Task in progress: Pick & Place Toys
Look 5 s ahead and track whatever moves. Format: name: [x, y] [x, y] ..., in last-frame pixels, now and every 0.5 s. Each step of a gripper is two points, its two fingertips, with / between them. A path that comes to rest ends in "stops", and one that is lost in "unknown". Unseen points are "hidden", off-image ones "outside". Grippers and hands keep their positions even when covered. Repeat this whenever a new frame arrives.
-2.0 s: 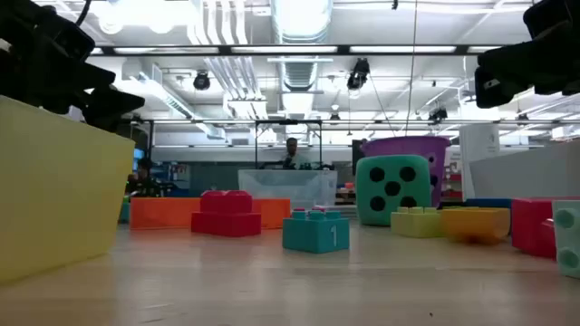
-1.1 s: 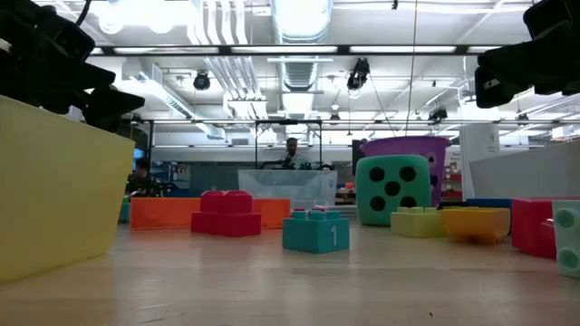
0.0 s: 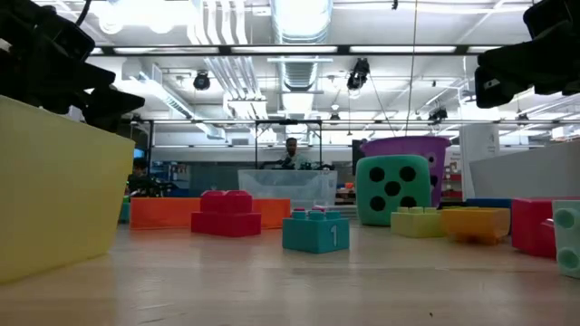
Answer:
robot's left gripper: [141, 103]/[112, 81] [142, 100]/[112, 84] [150, 51]/[126, 16] [143, 39]/[115, 2] [143, 41]/[116, 4] [141, 38]/outside [147, 37]/outside [143, 45]/[114, 6] [139, 52]/[110, 12] [136, 56]/[105, 16] [136, 56]/[105, 16]
robot's right gripper: [484, 60]/[480, 61] [484, 60]/[480, 61] [482, 11]/[478, 13] [471, 4]/[468, 6] outside outside outside [387, 1]/[374, 36] [384, 69]/[369, 84] [388, 118]/[380, 131] [394, 153]/[387, 161]

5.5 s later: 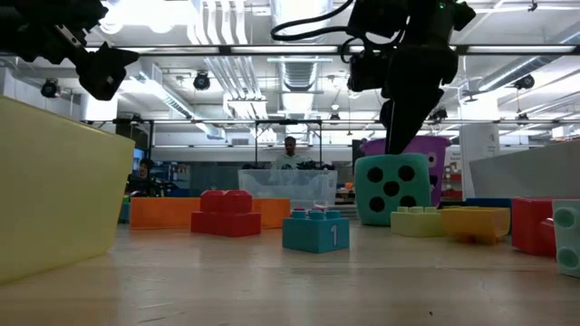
robot's right gripper: [393, 153]/[388, 165] [386, 143]/[381, 156] [392, 146]/[384, 159] [391, 149]/[387, 159] [390, 144]/[382, 156] [393, 160]/[379, 161] [395, 162]/[376, 160] [398, 180]/[376, 174] [395, 168]/[377, 166] [390, 166]/[378, 165] [389, 165]/[380, 165]

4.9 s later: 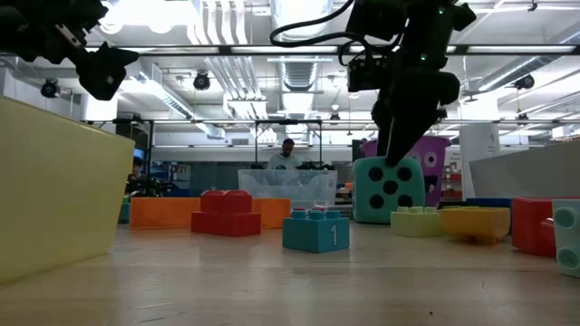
green foam die: [389, 190] [387, 190] [387, 190] [387, 190] [386, 191] [386, 191] [386, 185] [384, 154] [396, 141] [425, 117] [472, 105]
robot's right gripper: [390, 166]/[380, 165] [391, 166]/[379, 165] [379, 146]/[369, 149] [386, 161]/[378, 161] [385, 174]/[381, 176] [385, 176]/[381, 177] [384, 172]/[380, 174] [384, 123]/[379, 133] [393, 129]/[387, 138] [416, 100]/[416, 113] [467, 90]/[494, 95]

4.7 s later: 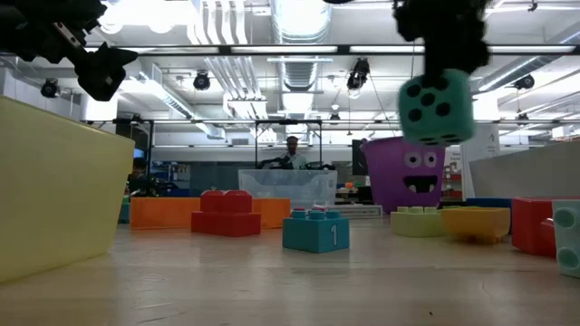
green foam die: [436, 108] [496, 103] [542, 116] [538, 143] [536, 164] [536, 177] hidden hidden hidden hidden hidden
robot's right gripper: [432, 89]/[446, 102] [479, 90]/[509, 91] [528, 104]/[568, 99] [526, 127]/[567, 127] [516, 148]/[558, 145] [519, 160]/[562, 157] [517, 172]/[561, 170] stops

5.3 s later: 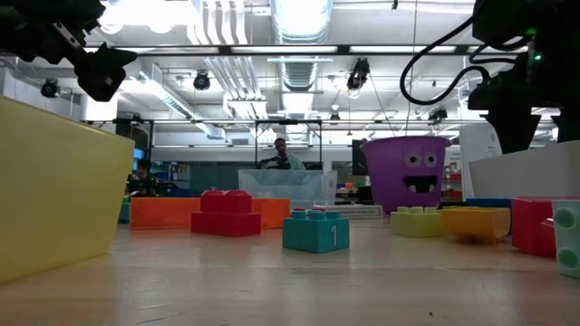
white plastic bin: [539, 186] [539, 186] [538, 186] [536, 186] [535, 186] [535, 186] [529, 185] stops
robot's left gripper: [134, 56]/[103, 14] [134, 56]/[103, 14] [134, 57]/[102, 15] [134, 56]/[102, 15] [132, 65]/[101, 25] [114, 109]/[85, 76] [104, 127]/[75, 98] stops
robot's right gripper: [515, 172]/[567, 170] [511, 167]/[562, 166] [513, 168]/[563, 167] [521, 170]/[578, 168] [518, 169]/[578, 169] [511, 168]/[569, 170] [492, 153]/[549, 161] [496, 170]/[557, 170] [492, 140]/[554, 141] [453, 82]/[504, 100] [385, 67]/[397, 88]

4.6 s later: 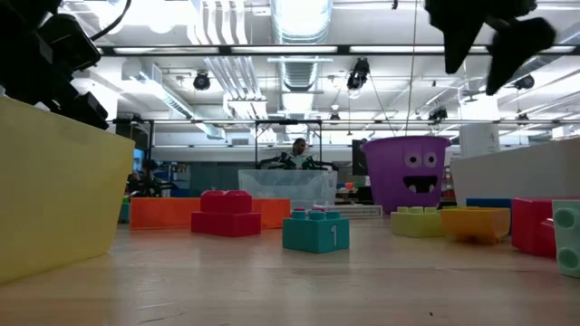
yellow toy block: [476, 225] [476, 225] [476, 225] [476, 225] [476, 225] [476, 225] [476, 225] [476, 225] [475, 224] [470, 223] [464, 222]
robot's left gripper: [104, 127]/[75, 98] [104, 127]/[75, 98] [104, 127]/[75, 98] [104, 127]/[75, 98] [104, 127]/[75, 98] [129, 92]/[110, 52] [130, 87]/[118, 41] [140, 89]/[136, 46] [142, 91]/[142, 49] stops
robot's right gripper: [453, 75]/[489, 95] [377, 78]/[384, 96] [407, 86]/[396, 110] [402, 100]/[396, 111] [391, 91]/[385, 115] [416, 144]/[397, 153] [424, 178]/[390, 177] [419, 199]/[387, 195] [417, 207]/[384, 200] [413, 232]/[379, 211] [440, 239]/[412, 229]

